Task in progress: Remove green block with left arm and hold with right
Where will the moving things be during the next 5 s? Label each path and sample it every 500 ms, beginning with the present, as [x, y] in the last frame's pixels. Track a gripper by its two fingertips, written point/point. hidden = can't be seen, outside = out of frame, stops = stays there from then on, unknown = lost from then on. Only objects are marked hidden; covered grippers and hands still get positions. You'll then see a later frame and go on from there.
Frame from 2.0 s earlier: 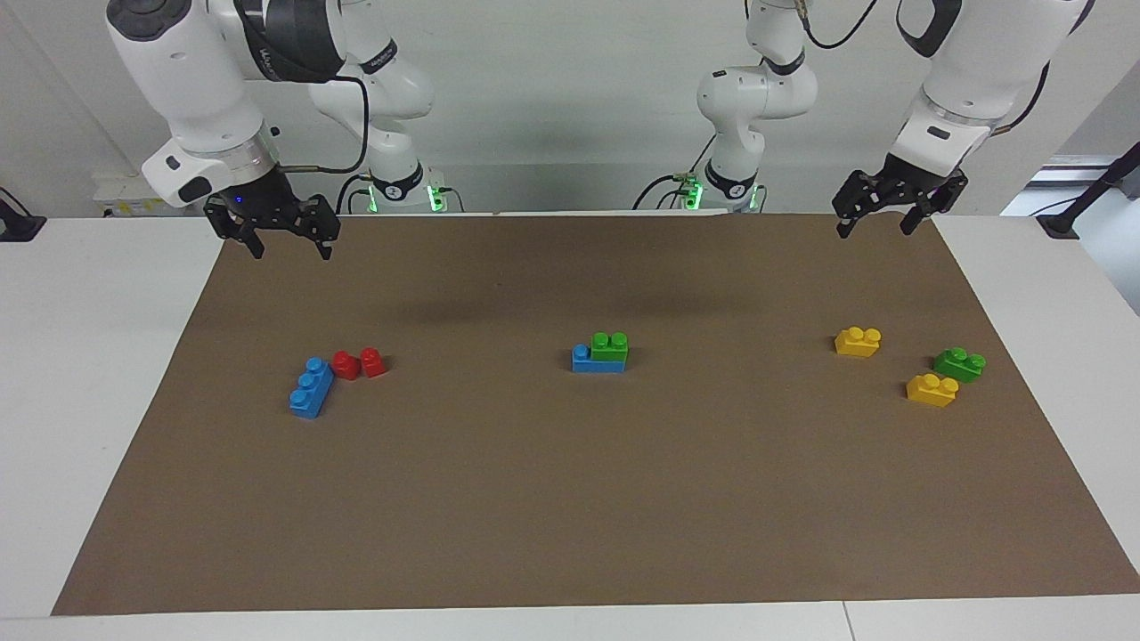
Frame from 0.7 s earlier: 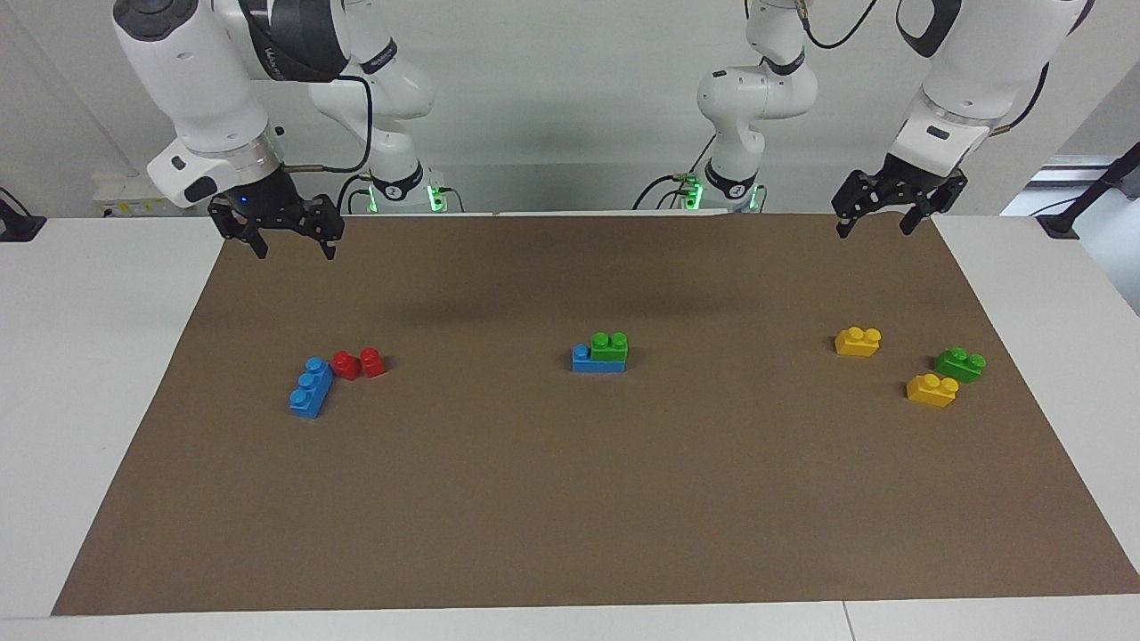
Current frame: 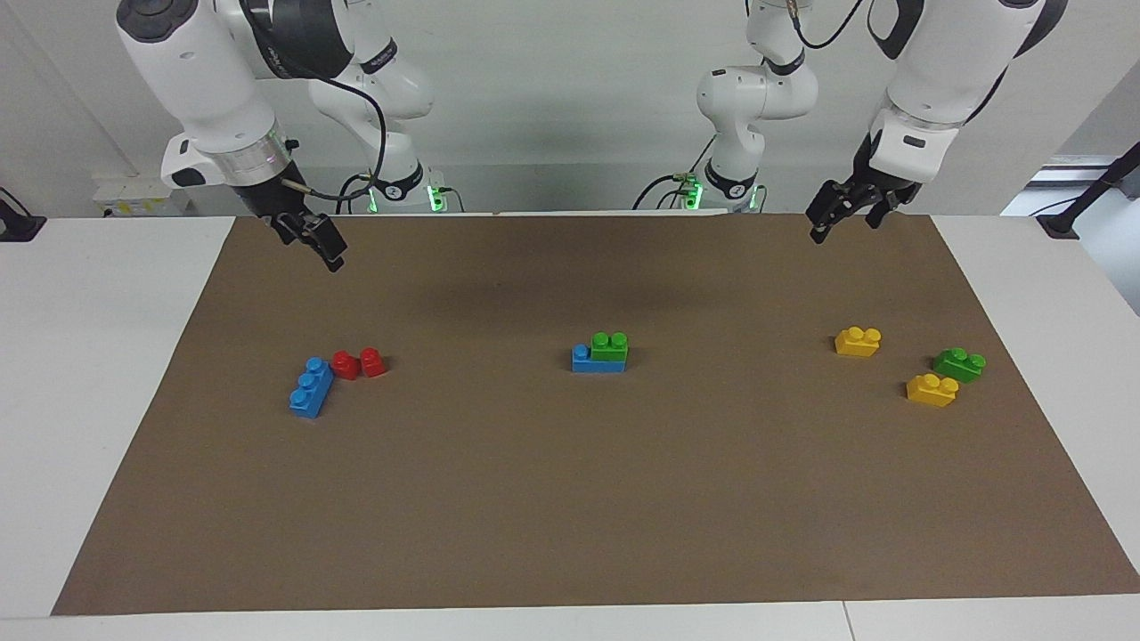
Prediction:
robot's left gripper: [818, 239]/[869, 224] [760, 251]/[790, 222] [720, 254]/[727, 218] [689, 263]/[690, 226] [654, 298]/[650, 258] [644, 320]/[636, 280] [640, 342]/[631, 301] [636, 356]/[626, 316] [628, 364]/[617, 323] stops
robot's right gripper: [296, 241]/[337, 267] [356, 237]/[374, 275] [415, 264]/[420, 308] [477, 287]/[479, 331] [519, 303]/[521, 345] [539, 306]/[543, 347] [555, 314]/[558, 355] [562, 326]/[562, 366] [569, 333]/[569, 372] [573, 341]/[572, 379] [580, 340]/[580, 378]

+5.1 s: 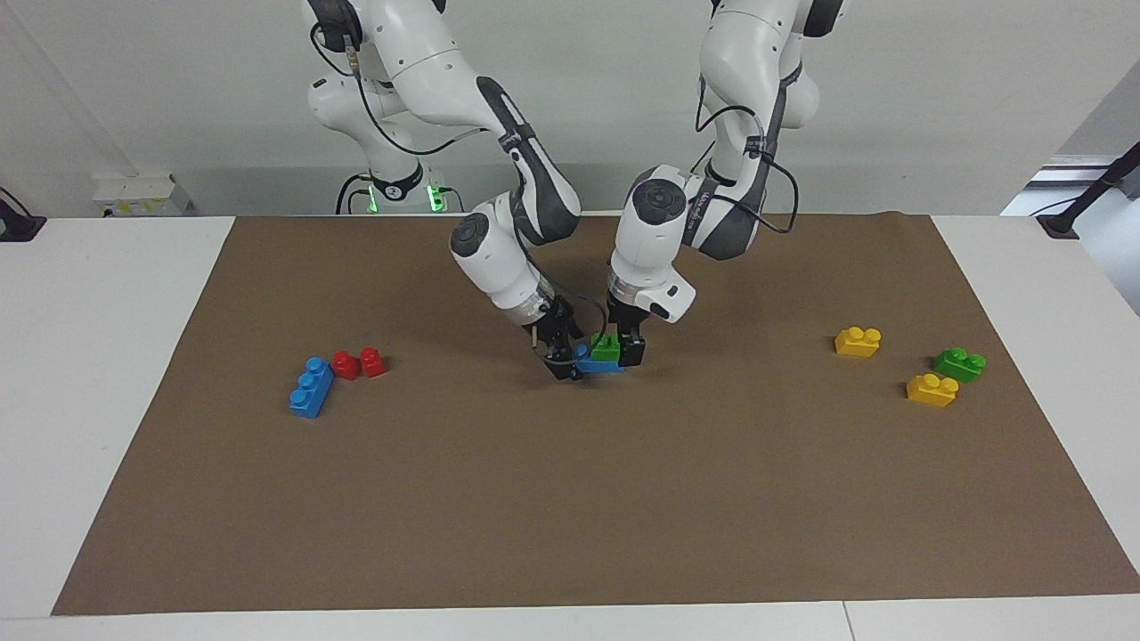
green block: [609, 347] [609, 347] [609, 345] [607, 345] [606, 344] [614, 340] [646, 330] [711, 334] [788, 343] [838, 352] [853, 368]
long blue block: [598, 360] [598, 360] [598, 358] [598, 358] [598, 358] [598, 358] [598, 358] [545, 365] [469, 375] [407, 384] [381, 395]
robot's left gripper: [624, 366]/[614, 326] [624, 366]/[613, 326] [625, 366]/[613, 327] [622, 365]/[610, 326] [616, 357]/[612, 343] [619, 352]/[615, 338] [654, 339]/[648, 324] [722, 351]/[717, 335] [806, 362]/[803, 346] [854, 366]/[854, 351] [866, 382]/[867, 368]
robot's right gripper: [581, 340]/[581, 378] [583, 343]/[582, 378] [584, 354]/[584, 372] [584, 356]/[584, 370] [584, 356]/[584, 370] [585, 357]/[585, 371] [584, 357]/[584, 371] [567, 361]/[567, 375] [460, 375]/[461, 391] [388, 386]/[388, 402] [368, 396]/[368, 412]

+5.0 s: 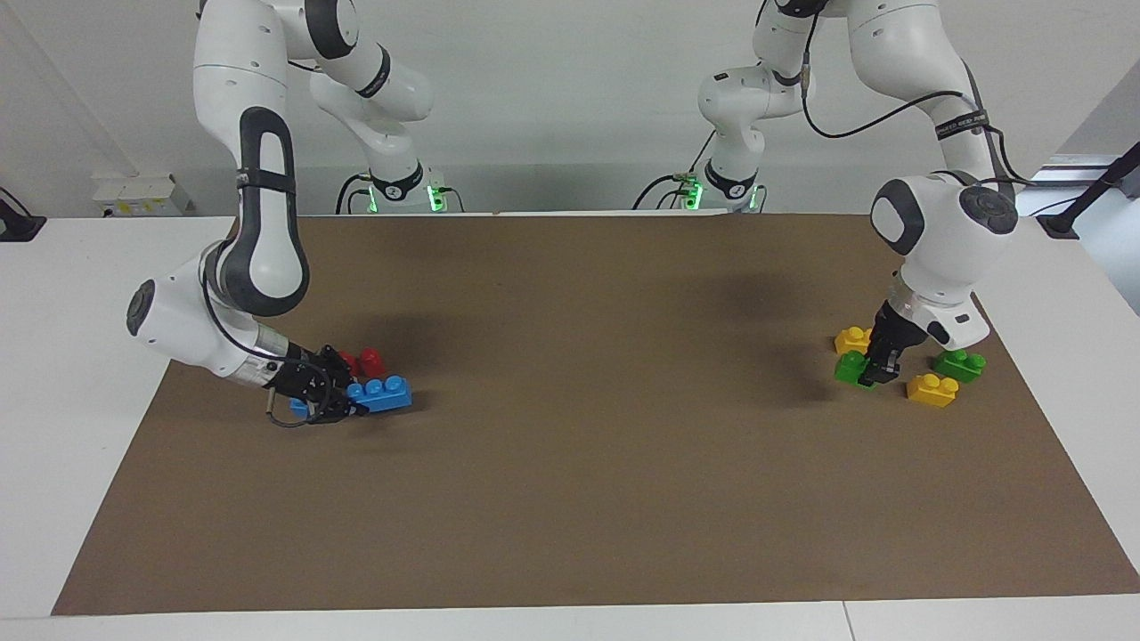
green block: [853, 369] [859, 387] [859, 397] stops
robot's left gripper: [867, 383]/[868, 369] [871, 402]/[873, 388] [871, 410]/[873, 396] [870, 413]/[872, 399] [871, 419]/[875, 390] [883, 416]/[887, 379] [886, 385]/[896, 349] [883, 336]/[915, 308] [865, 279]/[914, 264] [859, 234]/[916, 227] [853, 230]/[911, 223]
robot's right gripper: [368, 396]/[367, 412] [362, 401]/[361, 417] [363, 393]/[361, 422] [358, 377]/[355, 420] [330, 335]/[340, 373] [277, 289]/[321, 305] [267, 262]/[328, 263] [254, 269]/[317, 271] stops

